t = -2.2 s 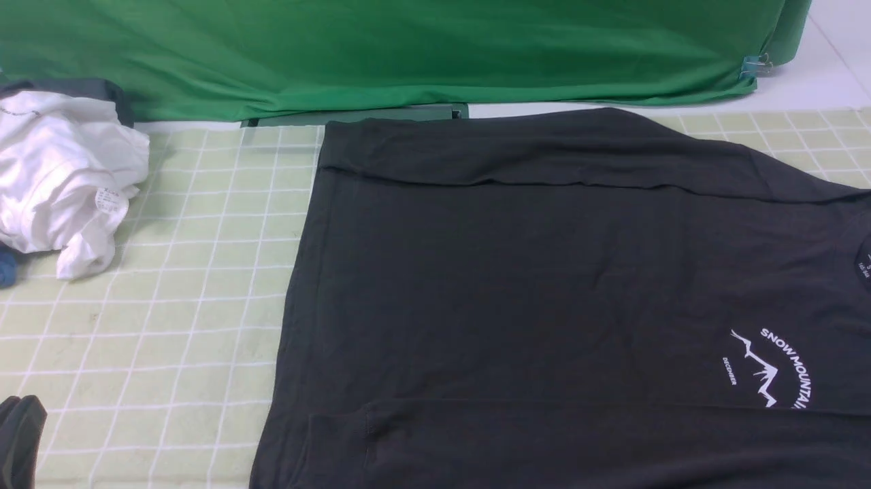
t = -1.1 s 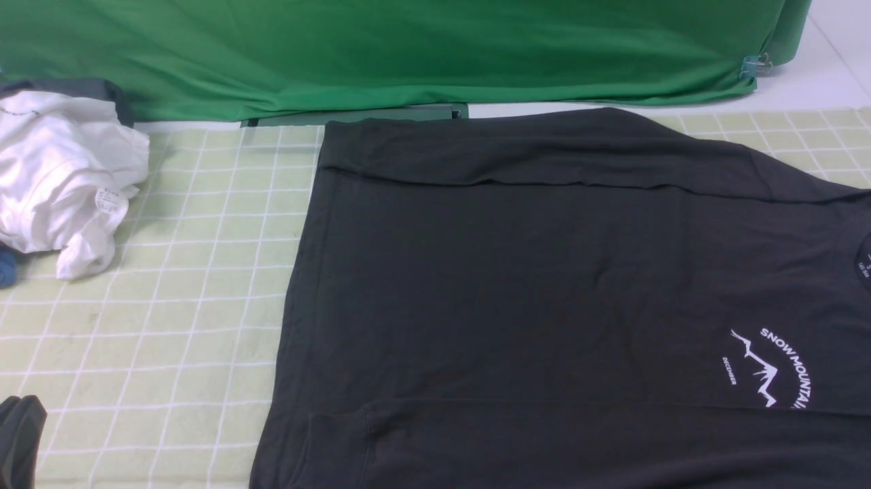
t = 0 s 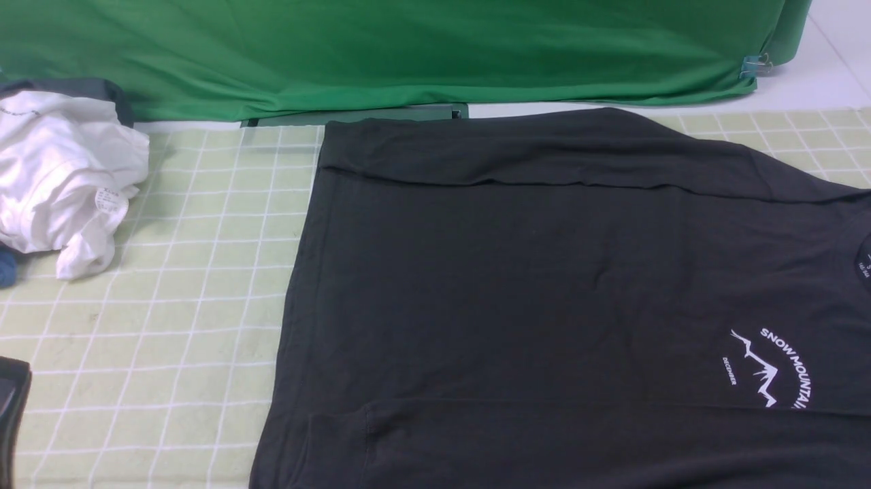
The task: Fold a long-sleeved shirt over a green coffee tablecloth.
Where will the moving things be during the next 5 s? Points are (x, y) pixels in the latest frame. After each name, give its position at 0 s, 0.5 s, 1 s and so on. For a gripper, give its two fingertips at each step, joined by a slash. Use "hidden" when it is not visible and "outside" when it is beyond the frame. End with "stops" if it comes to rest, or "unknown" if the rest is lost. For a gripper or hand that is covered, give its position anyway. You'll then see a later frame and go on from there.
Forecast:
robot's left gripper: (9, 373)/(8, 370) outside outside (274, 381)/(277, 380) (302, 421)/(317, 421) (313, 432)/(358, 433) (337, 425)/(344, 425) (339, 273)/(342, 272) (340, 205)/(343, 205) (318, 181)/(354, 171) (313, 159)/(352, 138)

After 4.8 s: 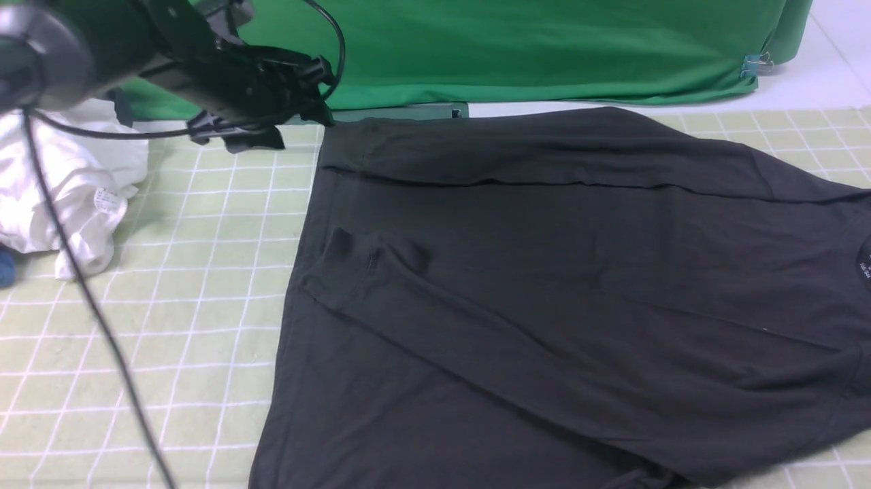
robot's left gripper: (288, 140)/(331, 121) (347, 170)/(376, 143) (364, 151)/(367, 147) (385, 7)/(386, 4) (381, 228)/(383, 227) (354, 298)/(381, 287) (231, 195)/(290, 177) (268, 464)/(316, 462) outside outside outside

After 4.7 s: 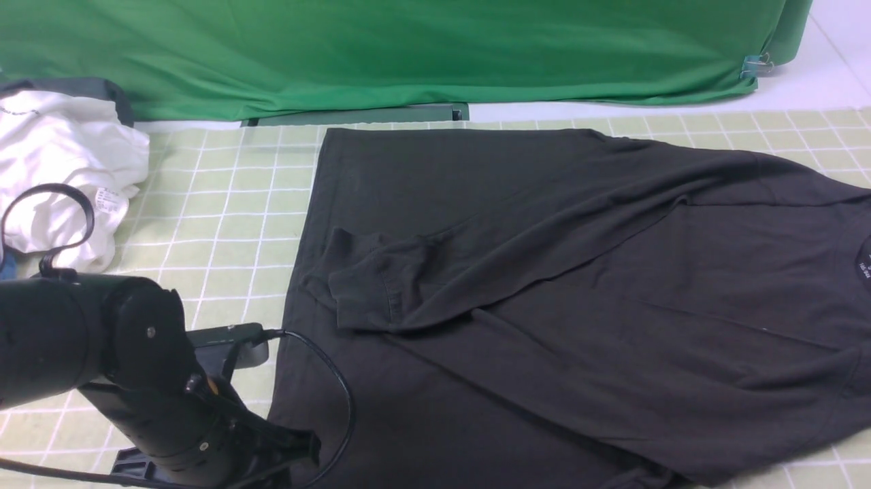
black long-sleeved shirt: (585, 312) (585, 312) (585, 312) (585, 312) (585, 312) (584, 331) (582, 369) (582, 369) (582, 369) (583, 376) (585, 388)
robot's left gripper: outside outside/(318, 488) (296, 464)/(299, 464) (294, 473)/(297, 473) (294, 472)/(297, 472) (290, 465)/(293, 465) outside outside outside outside outside
robot's right gripper: outside outside (764, 424)/(802, 390) (715, 478)/(735, 428) (714, 487)/(730, 443) (721, 486)/(723, 481) outside outside outside outside outside

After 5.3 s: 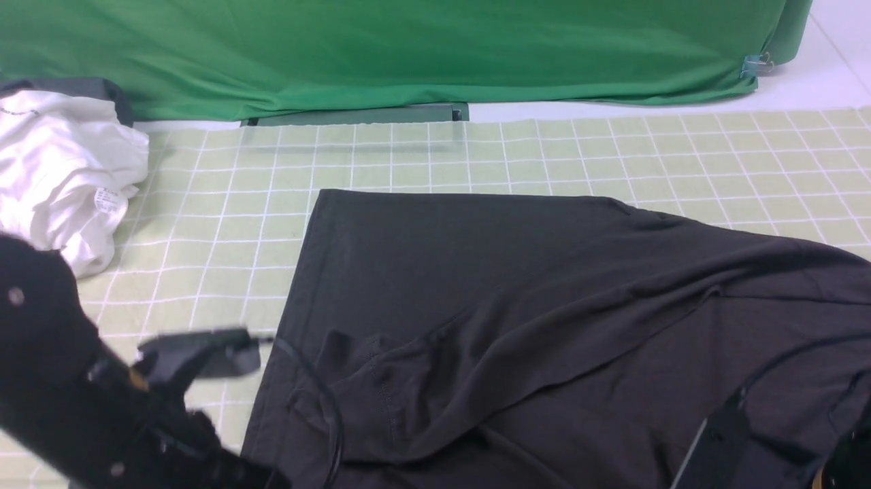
black long-sleeved shirt: (585, 386) (586, 344) (580, 308) (578, 287) (580, 280) stops
robot's left gripper: outside (311, 347)/(315, 347) (327, 231)/(330, 230) (316, 206)/(319, 205) (313, 194)/(316, 193) (287, 94)/(321, 78) (310, 95)/(322, 91) (311, 112)/(312, 112) stops
robot's right gripper: outside (747, 397)/(750, 394) (669, 262)/(672, 260) (661, 223)/(665, 222) (638, 212)/(654, 205) (650, 137)/(669, 131) (618, 241)/(619, 241) (730, 144)/(730, 144) outside outside outside

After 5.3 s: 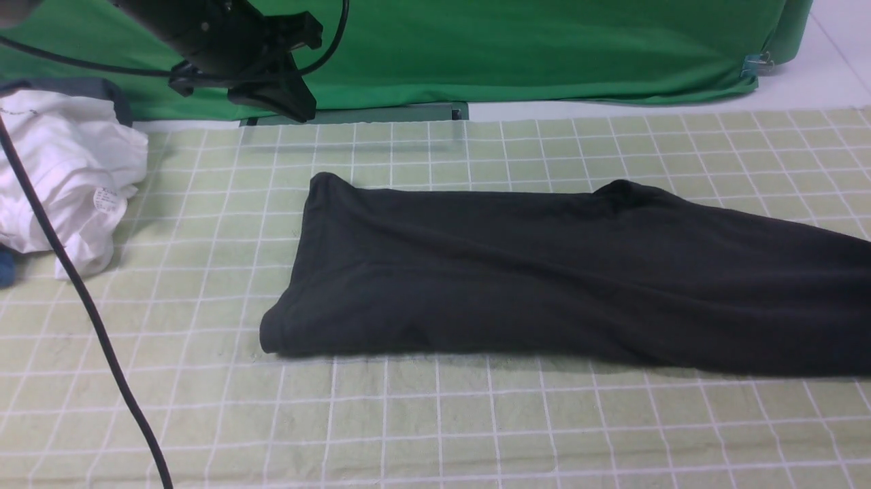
black long-sleeved shirt: (582, 278) (582, 278) (582, 278) (608, 280) (636, 281) (603, 278) (543, 275) (534, 278) (525, 280) stops
robot's left gripper: (307, 110)/(309, 110) (307, 111)/(308, 110) (307, 107)/(308, 106) (307, 92)/(308, 92) (337, 120)/(338, 120) (367, 155)/(368, 155) (331, 133)/(332, 132) (330, 139)/(331, 139) (308, 251)/(313, 250) (341, 344)/(381, 346) (349, 368)/(390, 367)
robot's right gripper: outside outside outside outside outside (735, 121)/(742, 122) (434, 174)/(441, 174) (388, 199)/(440, 197) (649, 276)/(706, 260) (664, 365)/(714, 343) (651, 354)/(680, 342)

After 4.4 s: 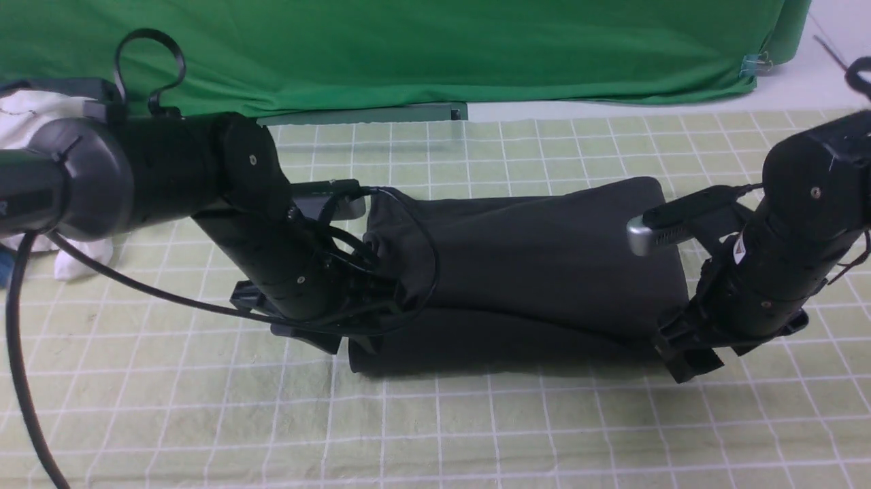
black long-sleeved shirt: (525, 280) (525, 281) (533, 289) (546, 319) (555, 342) stops
robot's left gripper: (339, 344)/(375, 346) (342, 367)/(386, 367) (389, 374)/(391, 374) (395, 445)/(397, 445) (379, 422)/(402, 425) (353, 306)/(399, 319) (367, 279)/(406, 289) (381, 275)/(401, 280) (385, 276)/(396, 279) (388, 278)/(390, 278) (391, 271)/(393, 271)
robot's right gripper: (674, 368)/(725, 346) (646, 356)/(687, 339) (673, 362)/(676, 360) (715, 423)/(719, 421) (708, 415)/(749, 396) (796, 319)/(827, 303) outside outside outside outside outside

